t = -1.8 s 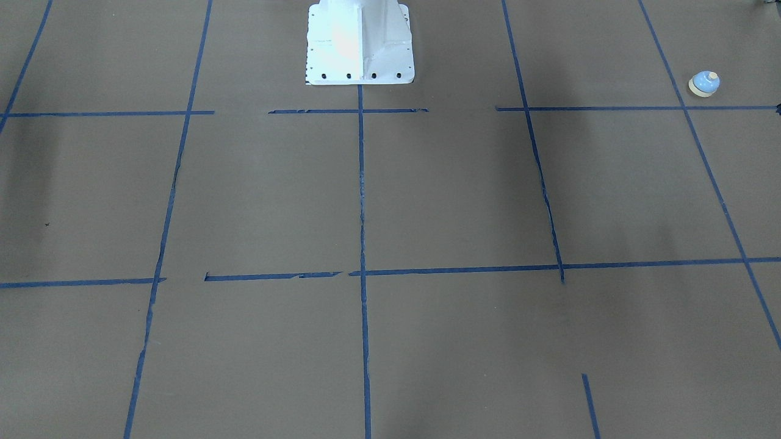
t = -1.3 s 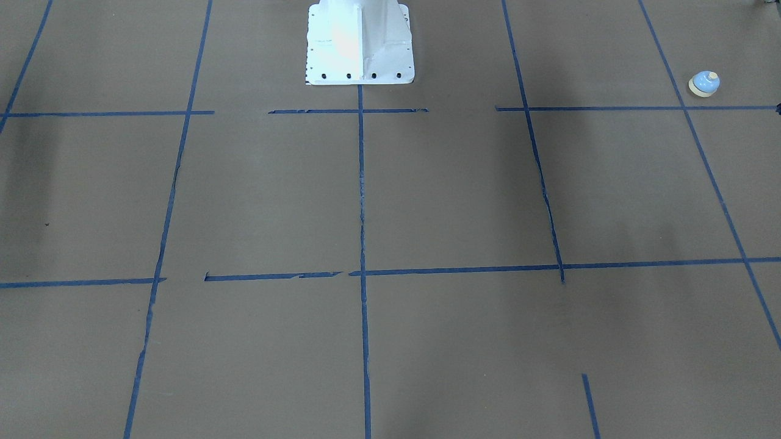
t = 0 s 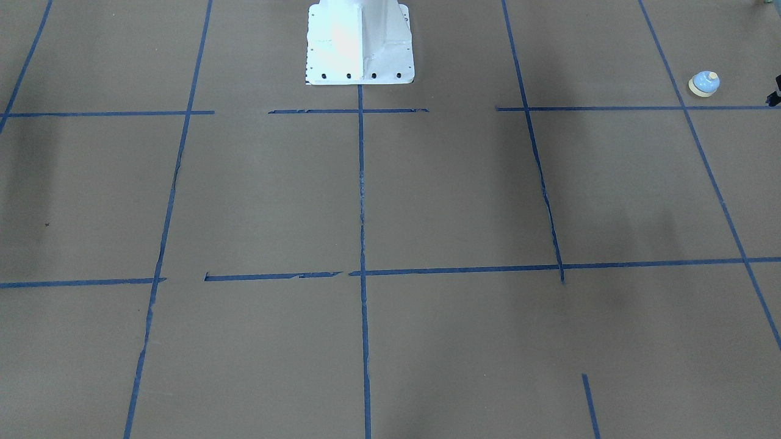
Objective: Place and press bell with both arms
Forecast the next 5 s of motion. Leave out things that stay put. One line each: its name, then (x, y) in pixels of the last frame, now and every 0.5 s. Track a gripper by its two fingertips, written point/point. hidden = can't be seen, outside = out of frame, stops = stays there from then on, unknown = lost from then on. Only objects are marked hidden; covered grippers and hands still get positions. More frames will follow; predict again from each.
light blue bell with cream base: (704, 84) (704, 84) (704, 84) (704, 84) (704, 84) (704, 84) (704, 84) (704, 84) (704, 84) (685, 91) (650, 103)
robot's left gripper: outside/(772, 103) outside/(761, 90) outside/(744, 93) (770, 103)/(728, 99) (766, 72)/(728, 70) (757, 71)/(721, 70) (737, 83)/(702, 83) (725, 89)/(691, 88) (722, 87)/(688, 87) (721, 85)/(689, 86) (696, 88)/(675, 88)

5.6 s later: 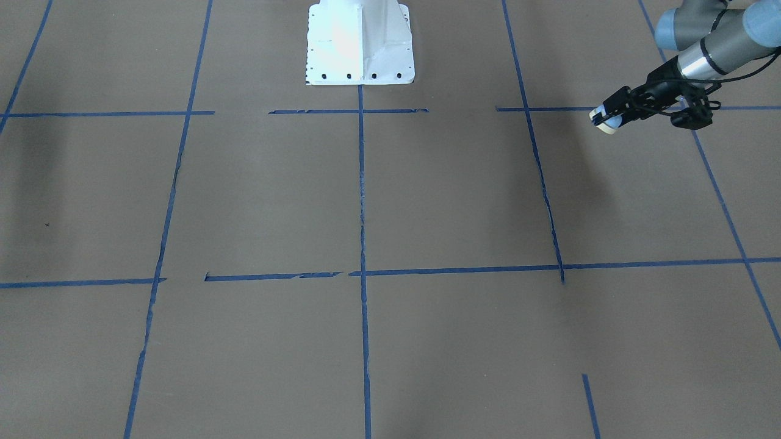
light blue bell with cream base: (607, 118) (553, 144) (485, 177) (415, 211) (368, 231) stops
robot's left gripper: (614, 124)/(596, 121) (539, 159)/(518, 157) (443, 194)/(415, 197) (388, 232)/(359, 238) (379, 226)/(351, 233) (376, 217)/(348, 225) (377, 216)/(347, 225) (381, 219)/(345, 229) (397, 210)/(353, 218) (487, 196)/(444, 202) (561, 179)/(517, 182)
robot's right gripper: outside outside outside outside outside outside outside outside outside (128, 222)/(84, 227) (300, 227)/(278, 224)

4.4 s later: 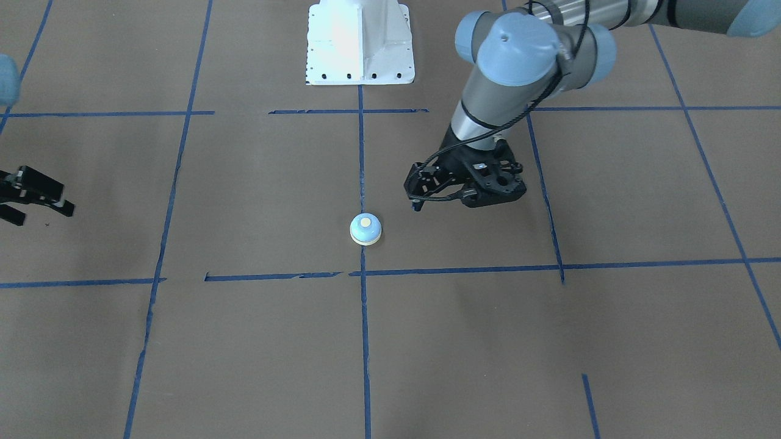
robot's left gripper: (460, 201)/(417, 207) (543, 181)/(499, 184) (591, 178)/(545, 180) (594, 177)/(548, 179) (593, 176)/(546, 178) (593, 174)/(546, 176) (592, 173)/(545, 174) (592, 173)/(545, 174) (598, 171)/(551, 173) (646, 168)/(598, 164) (740, 143)/(692, 131)
robot's right gripper: (76, 213)/(30, 222) (266, 227)/(234, 225) (341, 224)/(341, 224) (359, 223)/(359, 223) (366, 223)/(366, 223) (365, 227)/(365, 227) (365, 226)/(365, 226) (315, 205)/(315, 205) (164, 203)/(163, 203) (7, 207)/outside outside

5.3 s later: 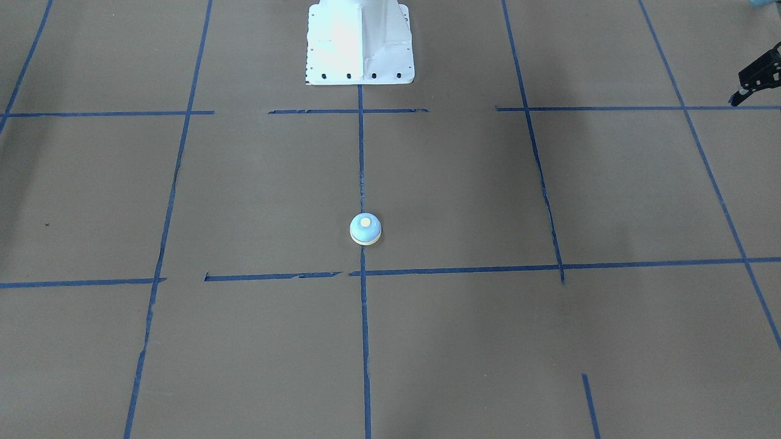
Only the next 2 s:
robot's left gripper: (779, 116)/(732, 106) outside/(768, 94) outside outside outside

